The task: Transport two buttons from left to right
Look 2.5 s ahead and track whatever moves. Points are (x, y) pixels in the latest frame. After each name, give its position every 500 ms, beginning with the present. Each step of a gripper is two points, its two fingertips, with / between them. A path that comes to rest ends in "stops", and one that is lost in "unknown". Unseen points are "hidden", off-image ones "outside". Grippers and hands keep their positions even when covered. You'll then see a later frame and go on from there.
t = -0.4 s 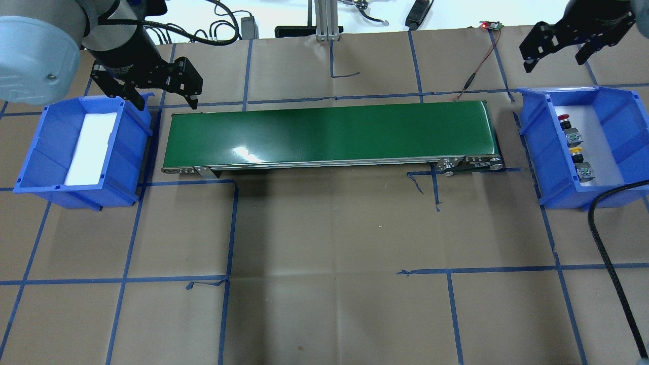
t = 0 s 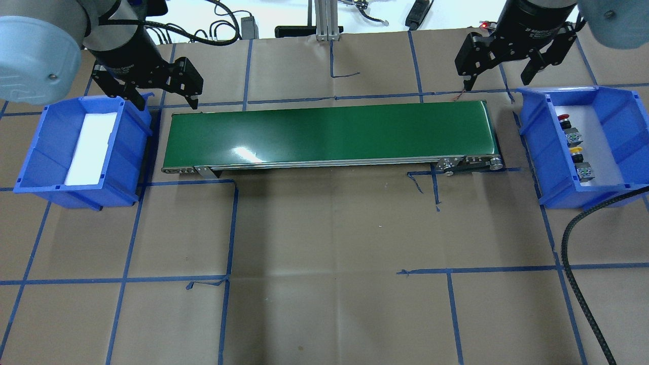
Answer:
robot's right gripper: (469, 86)/(522, 82) (448, 110)/(503, 107) (448, 124)/(504, 122) stops

